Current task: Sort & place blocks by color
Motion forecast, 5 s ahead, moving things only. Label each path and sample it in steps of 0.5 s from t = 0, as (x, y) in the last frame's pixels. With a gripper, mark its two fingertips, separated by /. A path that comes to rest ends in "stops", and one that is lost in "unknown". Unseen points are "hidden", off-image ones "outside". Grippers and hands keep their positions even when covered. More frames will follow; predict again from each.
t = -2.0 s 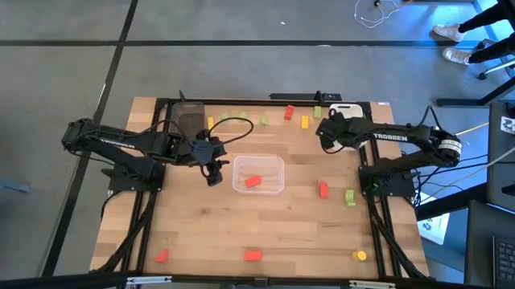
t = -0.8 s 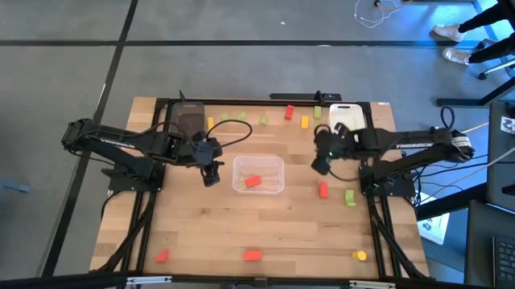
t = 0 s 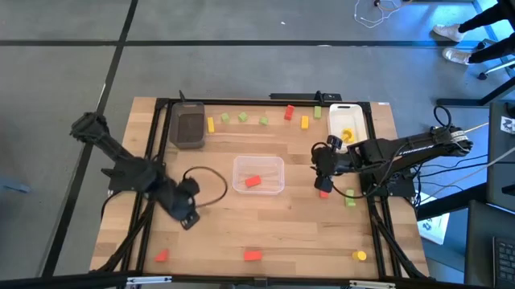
robot's left gripper: (191, 210)/(194, 215) (175, 233)/(178, 239) (169, 239)/(173, 245) (169, 244)/(172, 249) (161, 248)/(165, 253) (160, 249)/(164, 255) (166, 252)/(168, 259) (162, 252)/(164, 259) (155, 255)/(158, 262) (149, 252)/(151, 260) (147, 253)/(148, 260)

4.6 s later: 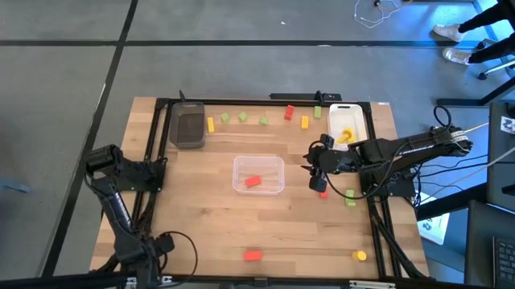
robot's left gripper: (148, 252)/(150, 260) (146, 253)/(147, 260) (148, 253)/(147, 261) (154, 255)/(152, 262) (149, 252)/(148, 260) (148, 252)/(147, 259) (160, 237)/(160, 244) (183, 210)/(184, 216) (198, 195)/(200, 201) (203, 198)/(208, 203) (203, 199)/(209, 200)

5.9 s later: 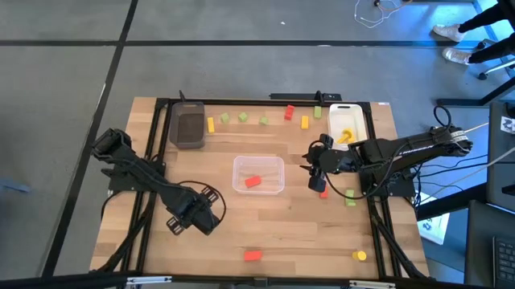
robot's left gripper: (190, 214)/(200, 205) (186, 212)/(196, 201) (187, 209)/(196, 197) (188, 208)/(196, 197) (188, 208)/(196, 197) (187, 206)/(193, 201) (183, 202)/(190, 200) (183, 200)/(191, 199) (187, 196)/(194, 197) (197, 192)/(203, 195) (230, 179)/(233, 185)

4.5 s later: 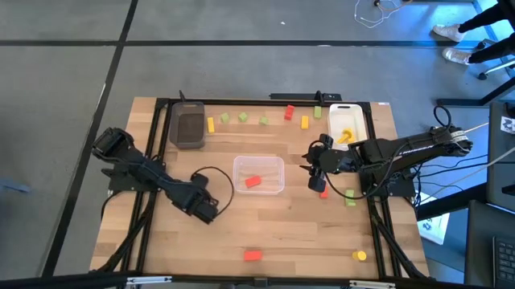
robot's left gripper: (197, 192)/(203, 195) (230, 179)/(233, 185) (252, 164)/(254, 170) (259, 168)/(262, 174) (259, 168)/(262, 174) (254, 165)/(256, 172) (244, 173)/(246, 181) (241, 181)/(242, 189) (240, 183)/(242, 192) stops
robot's right gripper: (300, 166)/(302, 158) (300, 166)/(302, 158) (300, 166)/(302, 158) (301, 167)/(303, 158) (300, 166)/(303, 158) (297, 168)/(299, 159) (322, 191)/(324, 184) (342, 212)/(342, 204) (349, 211)/(349, 202) stops

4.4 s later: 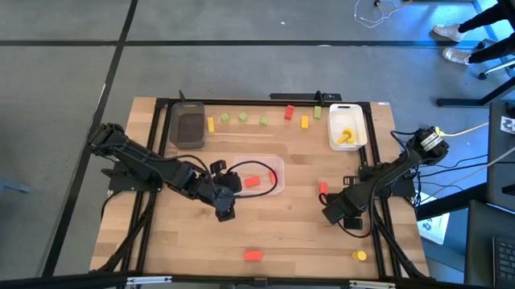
green arch block: hidden hidden hidden hidden (295, 201) (282, 200) (277, 201) (275, 201) (275, 201) (274, 201) (263, 193)
robot's left gripper: (239, 187)/(240, 195) (239, 186)/(240, 195) (239, 186)/(240, 195) (239, 186)/(240, 195) (246, 189)/(244, 197) (265, 201)/(261, 207) (273, 202)/(269, 208) (275, 205)/(270, 211) (277, 200)/(273, 205) (276, 200)/(274, 202) (268, 197)/(267, 198)
robot's right gripper: (352, 208)/(352, 199) (350, 210)/(350, 202) (349, 206)/(349, 203) (320, 210)/(320, 208) (292, 210)/(291, 208) (284, 208)/(284, 206) (280, 211)/(280, 209) (277, 209)/(276, 207) (276, 210)/(276, 208) (276, 210)/(275, 208) (277, 204)/(275, 197)

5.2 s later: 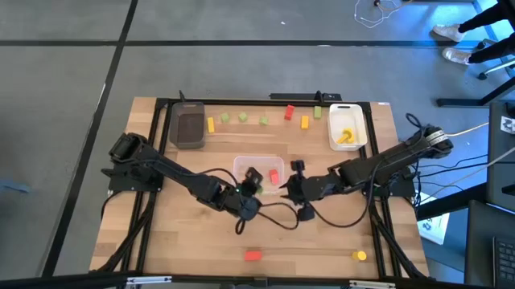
green arch block: (256, 189) hidden hidden hidden hidden hidden hidden hidden hidden (192, 128) (192, 128)
robot's left gripper: (261, 185)/(260, 187) (230, 135)/(230, 137) (197, 121)/(198, 122) (192, 127)/(194, 129) (194, 126)/(197, 128) (210, 133)/(213, 136) (213, 140)/(216, 144) (215, 144)/(217, 148) (222, 157)/(224, 161) (227, 162)/(228, 166) (227, 162)/(228, 166)
robot's right gripper: (282, 196)/(281, 189) (292, 187)/(292, 180) (292, 187)/(291, 180) (291, 187)/(291, 180) (292, 189)/(292, 181) (316, 178)/(320, 175) (323, 181)/(327, 178) (326, 187)/(333, 183) (320, 191)/(329, 189) (320, 192)/(328, 190) (317, 188)/(322, 187)

